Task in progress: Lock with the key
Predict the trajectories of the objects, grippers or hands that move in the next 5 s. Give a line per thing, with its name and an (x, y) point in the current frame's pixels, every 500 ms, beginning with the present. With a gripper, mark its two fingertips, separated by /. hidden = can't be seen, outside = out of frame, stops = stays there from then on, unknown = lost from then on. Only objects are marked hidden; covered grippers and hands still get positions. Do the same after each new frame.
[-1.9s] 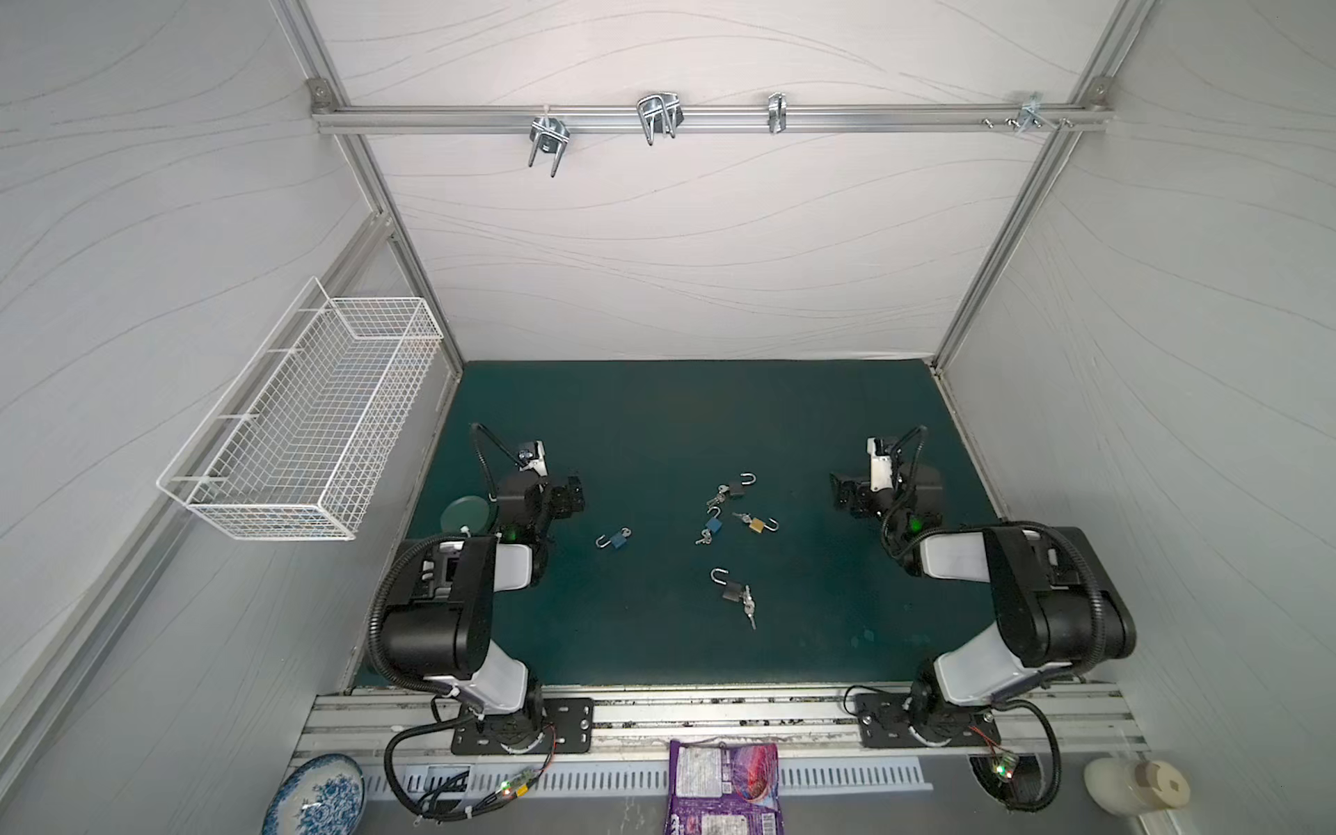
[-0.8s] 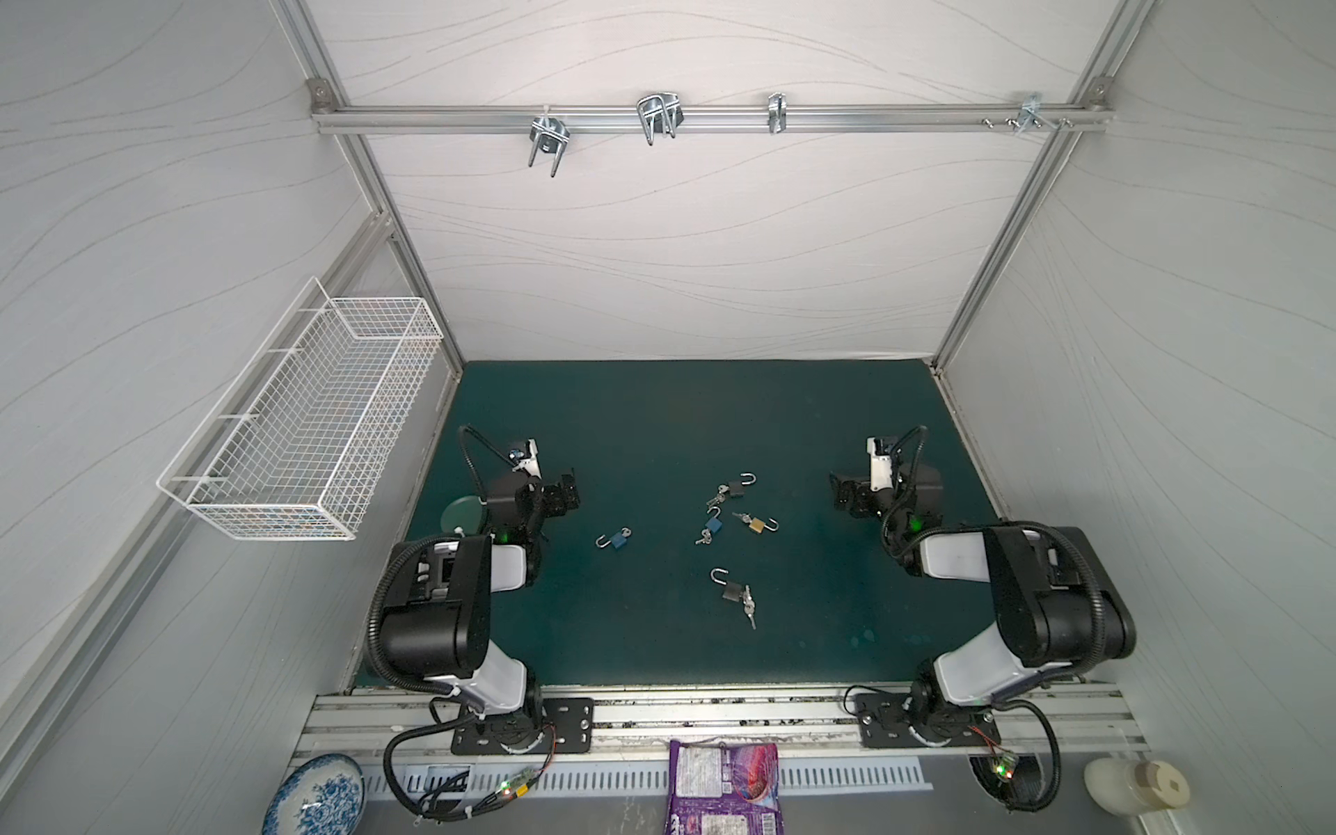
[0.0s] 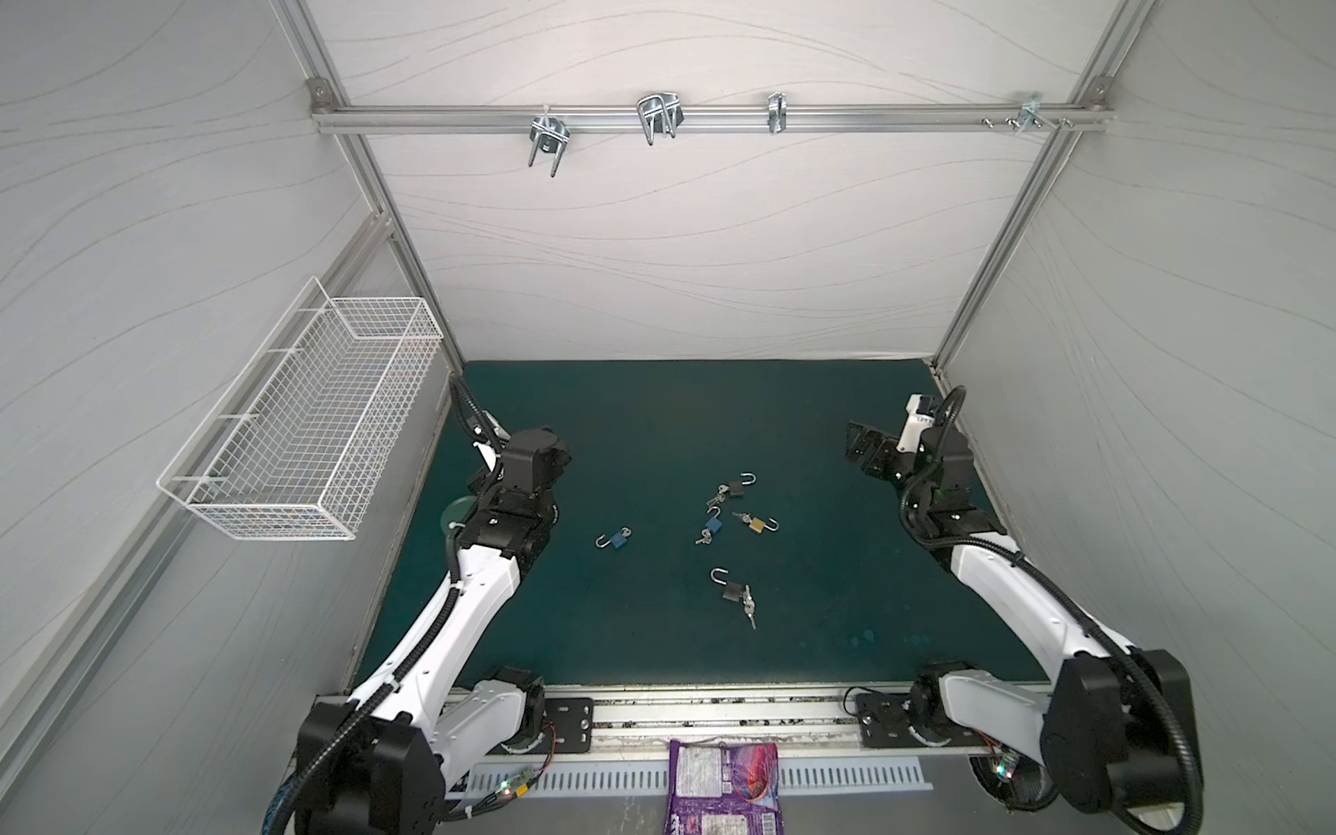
dark grey padlock: (729, 587) (729, 587) (729, 587) (729, 587) (729, 587) (729, 587) (729, 587) hidden hidden (742, 509) (739, 508)
silver keys on a ring: (749, 607) (749, 607) (749, 607) (749, 607) (749, 607) (750, 608) (751, 610) (751, 605) hidden hidden (749, 530)
left gripper: (566, 449)/(562, 470) (626, 503)/(622, 524) (658, 530)/(655, 553) (644, 517)/(640, 539) (632, 507)/(628, 528) (632, 508)/(628, 529) (632, 507)/(628, 528) (636, 490)/(631, 511) (664, 455)/(654, 476) (686, 446)/(675, 473) (713, 442)/(709, 480)
right gripper: (850, 430)/(848, 451) (831, 453)/(833, 474) (745, 557)/(760, 578) (735, 575)/(753, 593) (726, 590)/(747, 606) (725, 595)/(740, 607) (728, 595)/(738, 602) (733, 579)/(741, 588) (737, 533)/(743, 542) (737, 508)/(741, 518) (735, 510)/(738, 522)

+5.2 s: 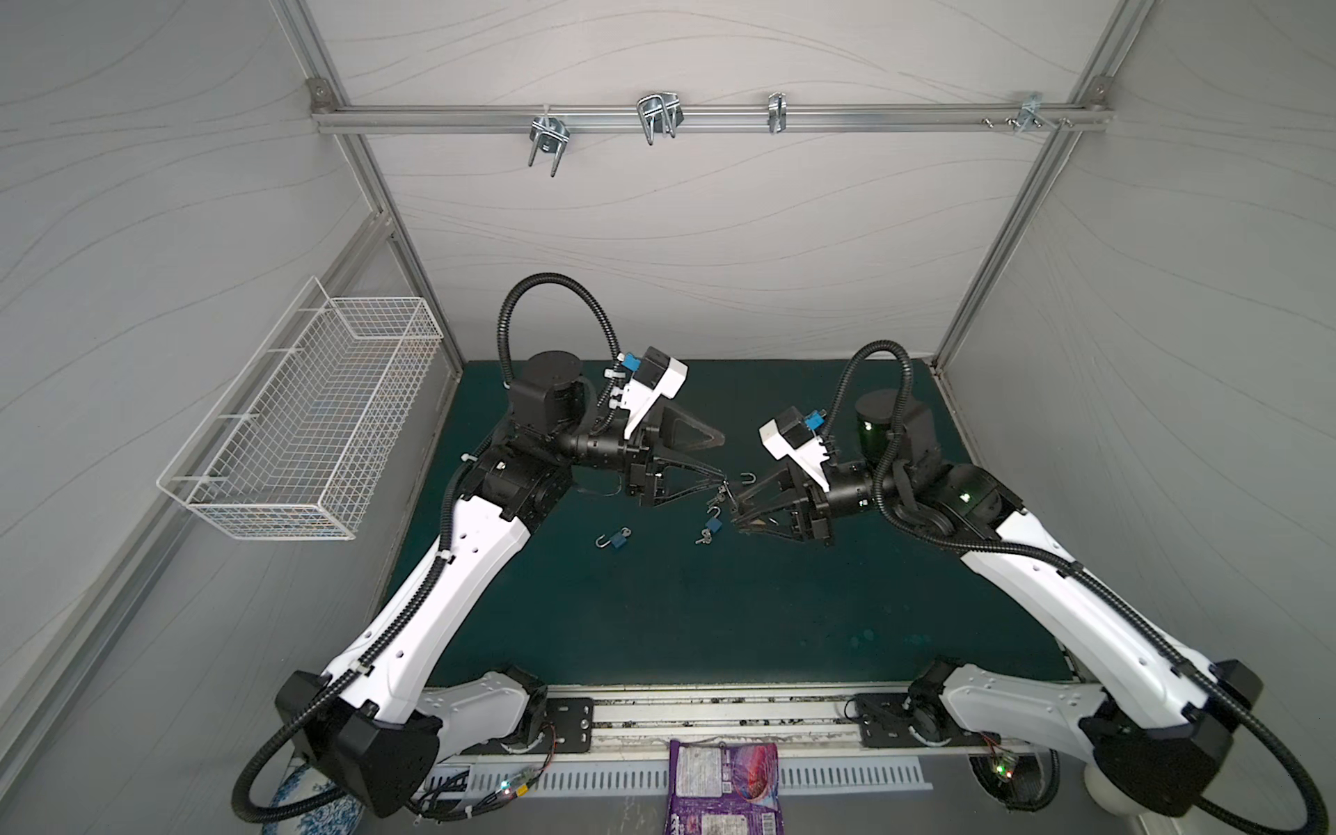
dark grey padlock: (737, 507) (733, 495) (739, 495) (739, 494) (739, 493) (739, 491) (740, 466) (734, 419) (730, 400) stops
silver keys on a ring: (749, 530) (742, 530) (751, 524) (753, 525) (754, 526) (752, 525) (748, 498) (749, 443) (754, 419) stops
left gripper: (724, 440)/(722, 482) (735, 466)/(729, 492) (735, 466)/(729, 482) (732, 470)/(727, 483) (729, 474)/(726, 484) (733, 472)/(731, 481) (727, 442)/(726, 449) (717, 398)/(717, 404) (715, 382)/(715, 388) stops
right gripper: (735, 511)/(737, 524) (733, 499)/(735, 512) (739, 501)/(741, 514) (740, 499)/(742, 511) (741, 497)/(743, 509) (743, 489)/(739, 511) (758, 460)/(744, 490) (757, 412)/(741, 445) (741, 394)/(727, 420) (730, 396)/(722, 412) (725, 397)/(722, 407)

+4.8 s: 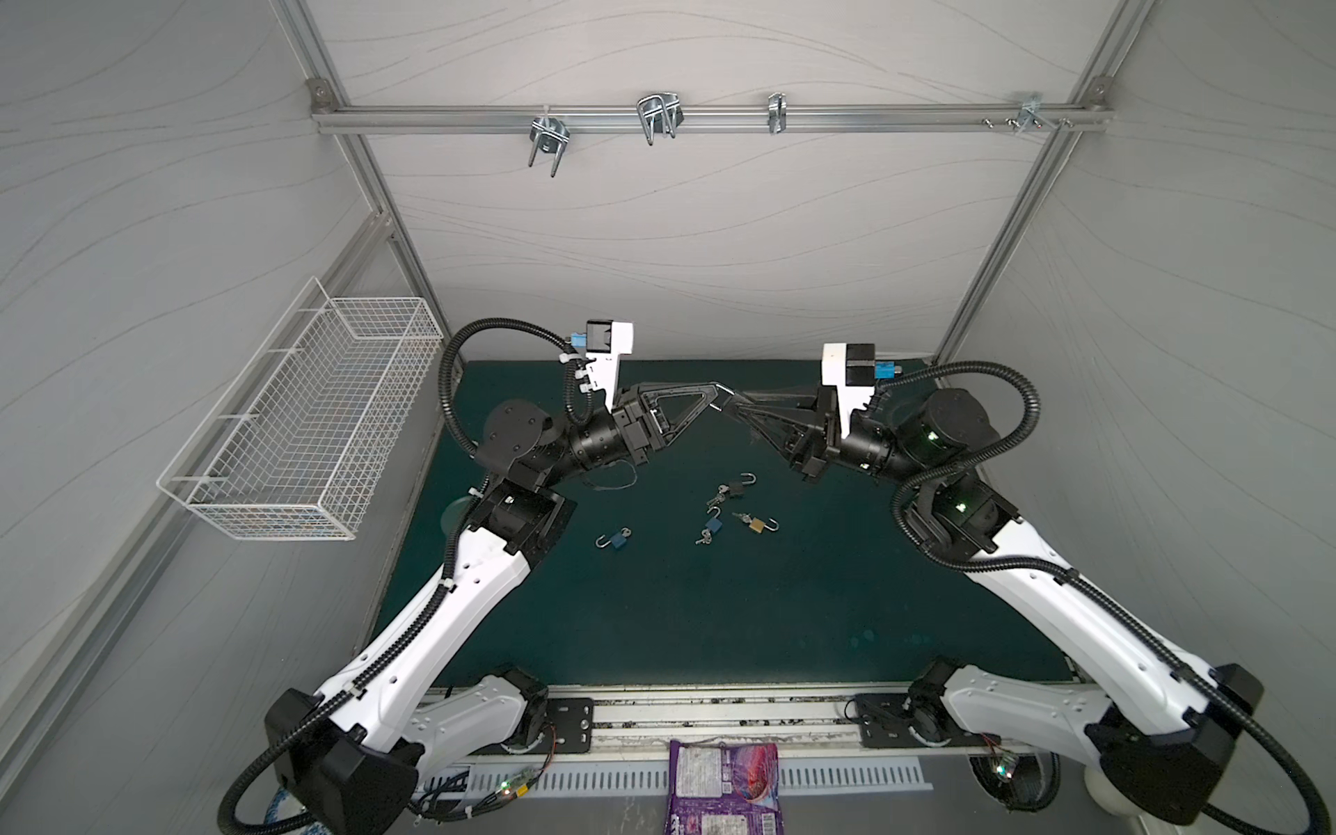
dark grey padlock: (729, 401) (726, 402) (726, 407) (726, 408) (726, 401) (707, 401) (708, 403) (708, 403) (706, 403) (698, 402) (708, 445)
silver keys on a ring: (754, 428) (751, 429) (751, 441) (750, 445) (751, 435) (730, 419) (731, 417) (727, 425) (729, 430) (757, 448) (794, 522)
left gripper: (716, 384)/(716, 390) (714, 387)/(714, 393) (711, 393)/(711, 400) (710, 393)/(710, 401) (712, 384)/(712, 393) (696, 386)/(696, 392) (697, 386)/(697, 392) (697, 387)/(697, 394) (696, 388)/(696, 395) (689, 386)/(689, 392) (699, 431)/(699, 438)
right gripper: (726, 397)/(722, 407) (724, 398)/(722, 408) (723, 405)/(721, 415) (722, 404)/(720, 415) (721, 393)/(718, 405) (755, 412)/(749, 444) (732, 411)/(722, 435) (729, 411)/(724, 427) (732, 415)/(730, 423) (759, 438)/(758, 444) (797, 516)/(797, 523)

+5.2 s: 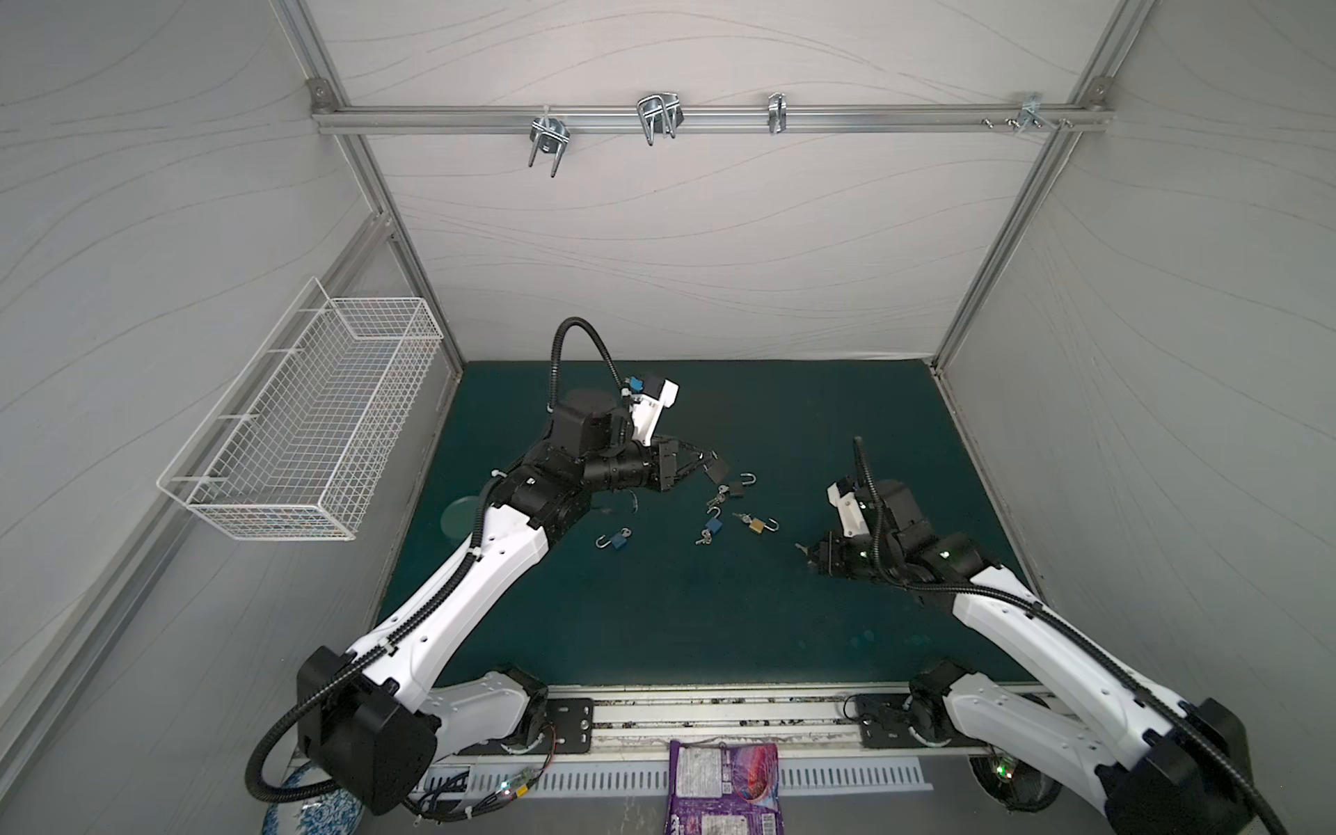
dark grey padlock: (714, 468) (709, 468) (700, 463) (692, 458) (720, 466) (743, 472) (749, 469) (799, 460) (796, 478) hidden hidden
left gripper: (706, 455)/(706, 461) (701, 454)/(701, 461) (693, 449)/(693, 455) (686, 443)/(686, 450) (713, 453)/(713, 459) (735, 461)/(735, 467) (737, 458)/(736, 465) (731, 446)/(725, 467) (705, 491)/(702, 514) (688, 497)/(685, 520) (674, 497)/(669, 520)
right gripper: (810, 549)/(810, 557) (802, 531)/(804, 546) (796, 511)/(800, 533) (790, 491)/(796, 519) (758, 485)/(768, 511) (737, 470)/(735, 494) (745, 467)/(743, 480) (795, 464)/(797, 475) (792, 476)/(796, 487) (780, 484)/(788, 498) (767, 491)/(779, 508)

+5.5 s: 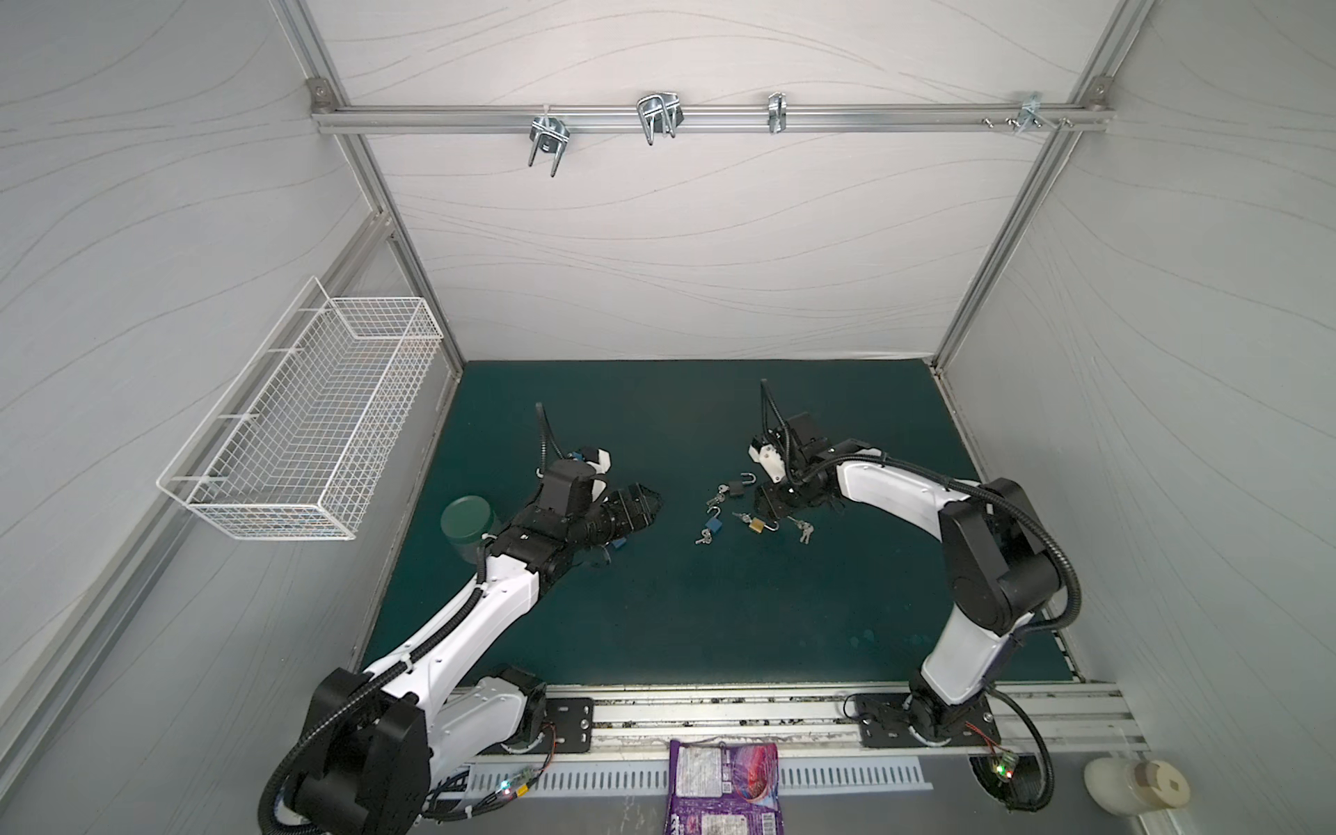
left gripper: (660, 497)/(653, 520) (653, 501)/(646, 524) (640, 505)/(635, 529) (641, 498)/(637, 522) (668, 479)/(664, 501) (658, 456)/(654, 477) (658, 459)/(654, 480) (655, 459)/(651, 480) (654, 458)/(650, 479) (658, 455)/(653, 476) (680, 445)/(674, 465)
right gripper: (756, 497)/(770, 518) (742, 513)/(759, 528) (733, 531)/(749, 542) (726, 537)/(742, 546) (729, 496)/(749, 504) (724, 480)/(747, 488) (724, 480)/(747, 491) (725, 485)/(747, 495) (726, 491)/(742, 498) (728, 492)/(740, 498) (736, 477)/(742, 486)

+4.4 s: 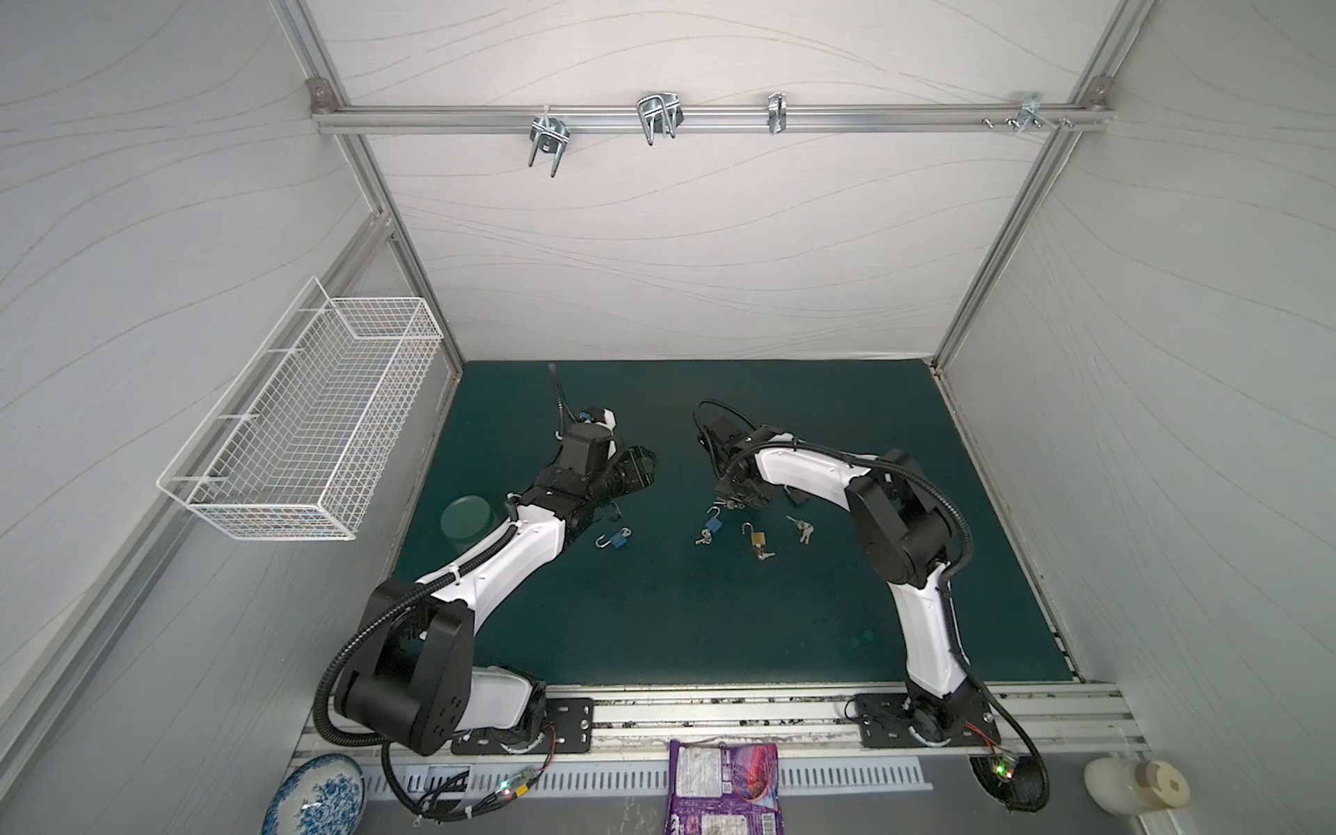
dark grey padlock with keys: (737, 493) (741, 480) (745, 467) (741, 480) (741, 482) (741, 460) (740, 445) stops
left gripper: (653, 457)/(649, 478) (676, 447)/(670, 467) (698, 438)/(690, 457) (724, 463)/(718, 477) (726, 471)/(724, 478) (726, 445)/(724, 451) (725, 430)/(724, 436) stops
right gripper: (726, 495)/(739, 501) (734, 480)/(742, 488) (742, 465)/(745, 476) (743, 476)/(744, 486) (743, 478)/(743, 488) (760, 443)/(742, 481) (752, 427)/(735, 461) (743, 430)/(733, 450) (737, 435)/(733, 448) stops

